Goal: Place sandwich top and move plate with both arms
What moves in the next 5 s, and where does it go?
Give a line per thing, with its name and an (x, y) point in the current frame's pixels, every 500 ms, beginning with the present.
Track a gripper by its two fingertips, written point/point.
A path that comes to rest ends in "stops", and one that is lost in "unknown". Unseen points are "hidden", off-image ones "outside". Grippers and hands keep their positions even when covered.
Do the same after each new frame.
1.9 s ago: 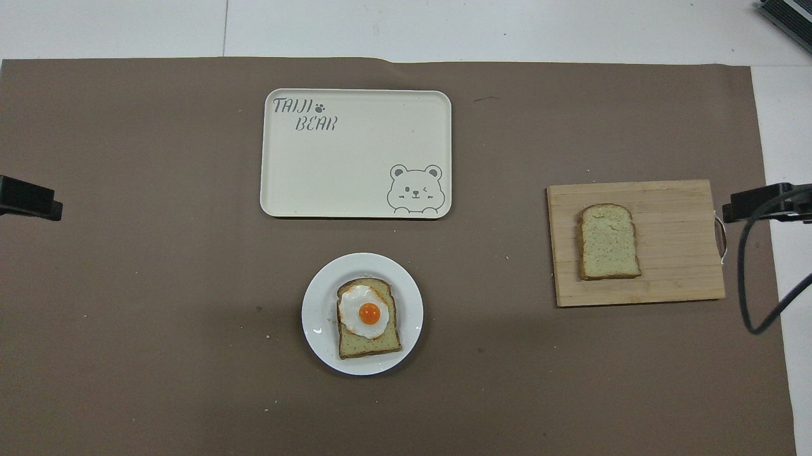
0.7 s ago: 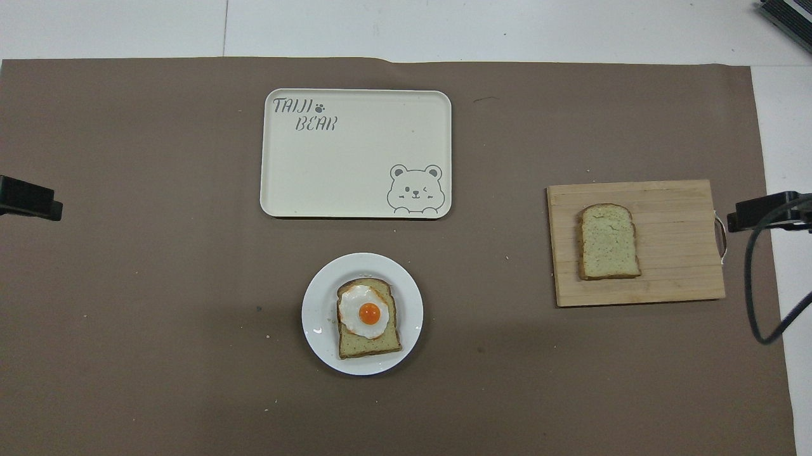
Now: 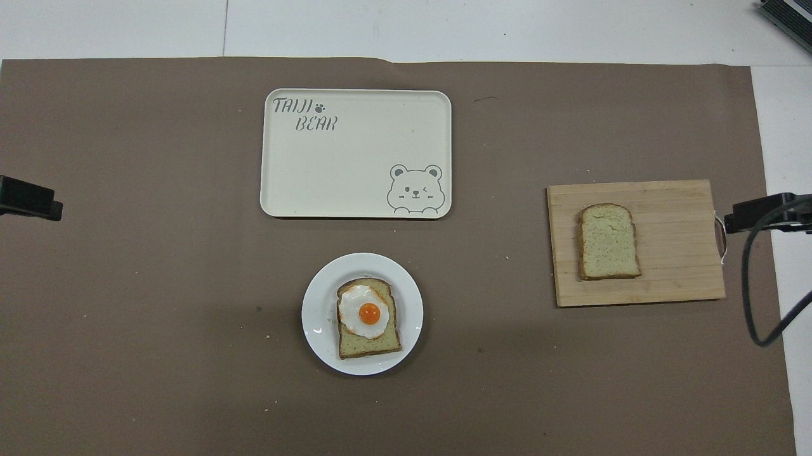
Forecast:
robot's right gripper: (806, 225)/(732, 224) (808, 226)/(733, 225) (808, 226)/(734, 225) (805, 223)/(731, 222) (792, 208)/(720, 207) (754, 195)/(689, 200) (695, 179)/(640, 187) (656, 182)/(608, 187) (647, 199)/(605, 206) (644, 206)/(604, 213) (640, 211)/(601, 217)

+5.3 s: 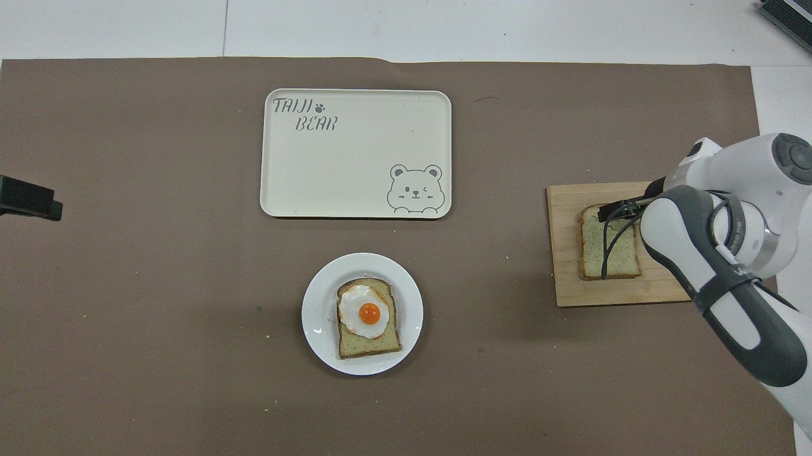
plain bread slice: (609, 242) (609, 242) (609, 242) (610, 241) (608, 239) (608, 235) (601, 233) (562, 236) (511, 243) (429, 278) (400, 291)
robot's right gripper: (640, 212)/(601, 218) (638, 214)/(608, 218) (629, 216)/(612, 218) (625, 216)/(616, 217) (622, 215)/(619, 215) (624, 205)/(621, 205) (609, 206)/(606, 206) (555, 212)/(552, 212) (499, 230)/(496, 229) (454, 253)/(450, 252) (419, 266)/(416, 265)

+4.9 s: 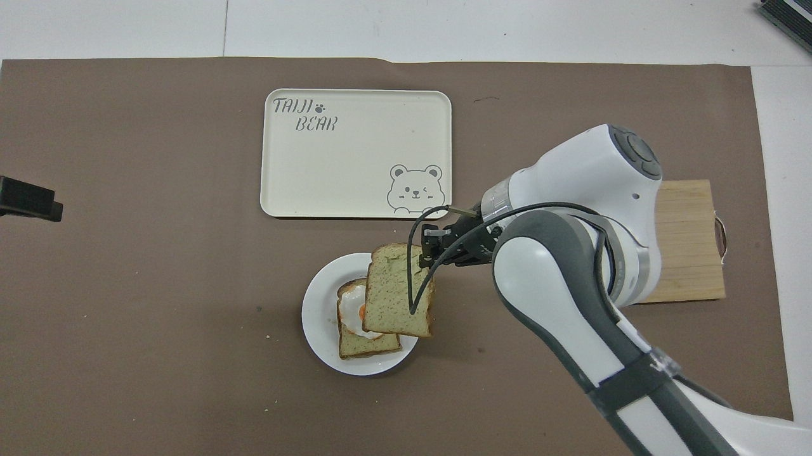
plain bread slice: (400, 291) (389, 299) (375, 310) (368, 310) (365, 303) stops
robot's left gripper: (52, 212)/outside (53, 213)/outside (61, 216)/outside (63, 223)/outside (73, 240)/(3, 234) (134, 254)/(81, 250) (169, 259)/(128, 259) (218, 270)/(184, 273) (253, 290)/(229, 290) (299, 307)/(275, 308) (312, 314)/(289, 316)
robot's right gripper: (423, 265)/(419, 264) (401, 275)/(398, 274) (393, 286)/(390, 286) (385, 285)/(382, 285) (386, 274)/(383, 274) (396, 272)/(363, 273) (419, 250)/(376, 252) (475, 214)/(429, 220) (531, 194)/(481, 204) (579, 187)/(524, 196) (629, 181)/(568, 189)

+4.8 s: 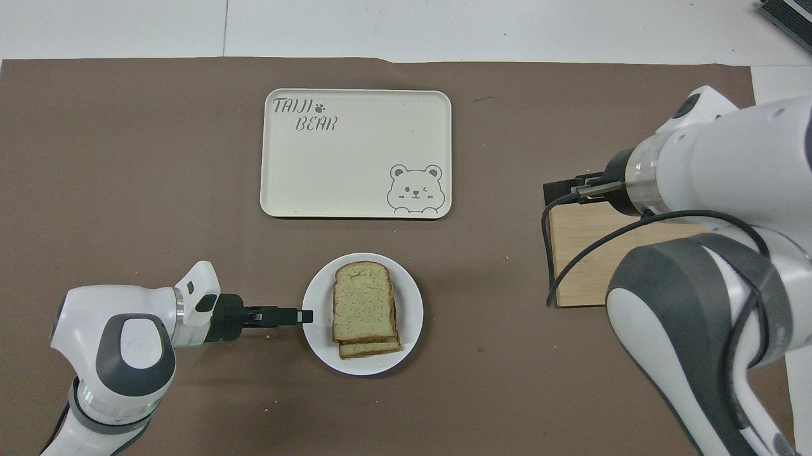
plain bread slice: (364, 303) (364, 303) (368, 302) (372, 301) (360, 281) (347, 248) (345, 222) (347, 189) (351, 169) (355, 153) (353, 147)
white round plate: (363, 314) (363, 314) (366, 314) (370, 313) (358, 294) (345, 261) (345, 234) (346, 202) (350, 181) (355, 165) (352, 160)
bread slice with fried egg: (368, 318) (368, 318) (372, 318) (375, 317) (364, 299) (352, 266) (351, 240) (352, 208) (355, 188) (360, 171) (357, 165)
robot's left gripper: (310, 313)/(285, 314) (323, 314)/(310, 317) (323, 316)/(316, 318) (322, 317)/(320, 317) (304, 299)/(303, 300) (291, 265)/(290, 265) (291, 231)/(290, 232) (293, 197)/(293, 197) (296, 183)/(296, 184) (306, 172)/(305, 173) (303, 166)/(303, 167)
robot's right gripper: (612, 183)/(553, 192) (657, 183)/(592, 189) (744, 188)/(671, 187) outside/(751, 201) outside/(784, 215) (797, 237)/(725, 230) (808, 235)/(735, 231) outside/(743, 231) stops

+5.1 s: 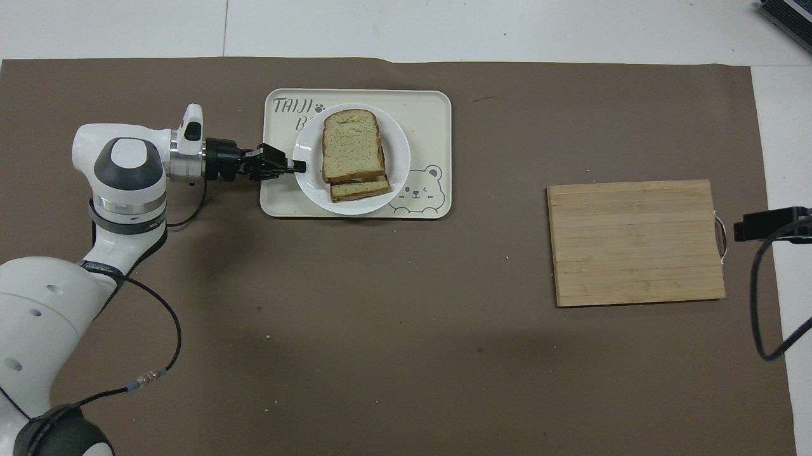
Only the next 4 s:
robot's left gripper: (304, 166)/(303, 167) (304, 164)/(301, 168) (291, 146)/(277, 162) (250, 137)/(220, 155) (174, 137)/(127, 149) (106, 150)/(43, 157) (74, 186)/(2, 192) (76, 200)/(4, 206) (74, 200)/(1, 206)

